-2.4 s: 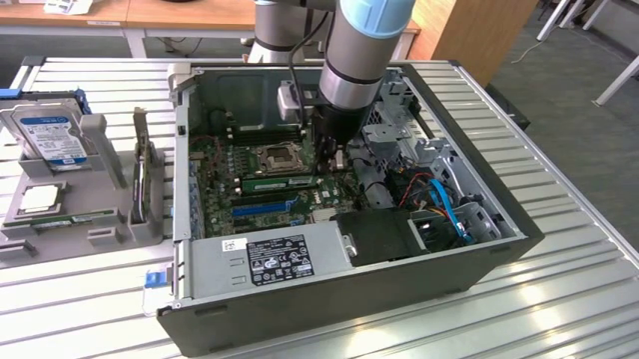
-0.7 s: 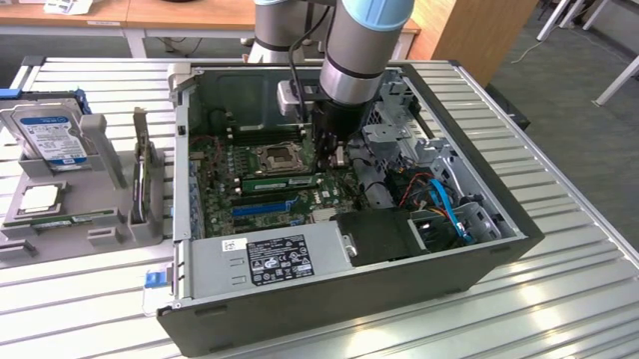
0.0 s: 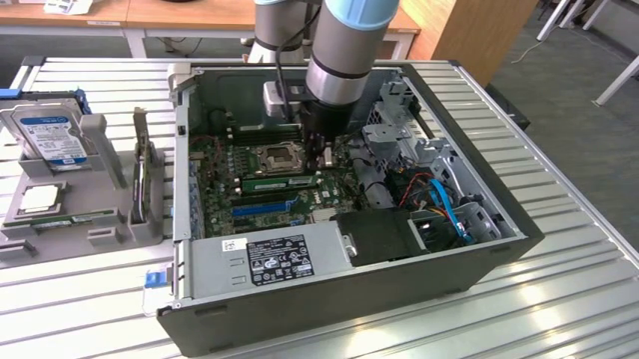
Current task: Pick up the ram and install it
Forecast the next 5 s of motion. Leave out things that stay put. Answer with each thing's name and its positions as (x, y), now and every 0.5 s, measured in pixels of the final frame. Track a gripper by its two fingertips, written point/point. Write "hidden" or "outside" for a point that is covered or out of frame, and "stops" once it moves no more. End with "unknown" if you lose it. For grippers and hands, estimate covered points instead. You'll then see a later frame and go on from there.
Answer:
black robot gripper: (310, 172)/(313, 168) (303, 172)/(305, 168) (295, 173)/(297, 169) (287, 174)/(289, 170) (279, 175)/(281, 171) (273, 176)/(275, 172) (268, 176)/(270, 172) (266, 176)/(268, 172) stops

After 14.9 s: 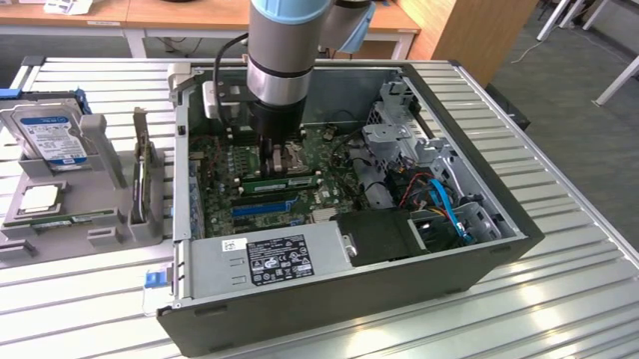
black robot gripper: (265, 176)/(267, 172) (265, 172)/(267, 168) (265, 168)/(267, 164) (265, 165)/(267, 161) (266, 161)/(268, 157) (266, 157)/(268, 153) (267, 154)/(269, 150) (267, 151)/(269, 147) stops

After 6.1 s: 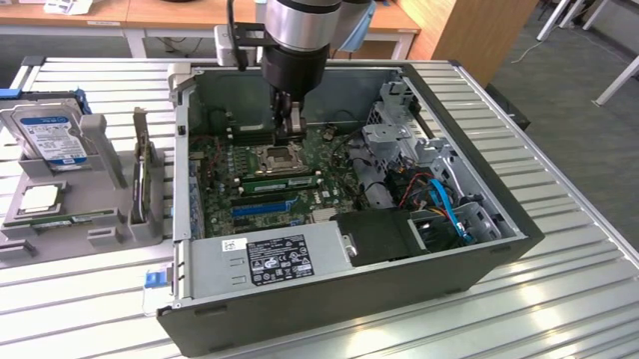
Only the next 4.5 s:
black robot gripper: (280, 147)/(282, 143) (287, 144)/(289, 140) (292, 142)/(294, 138) stops

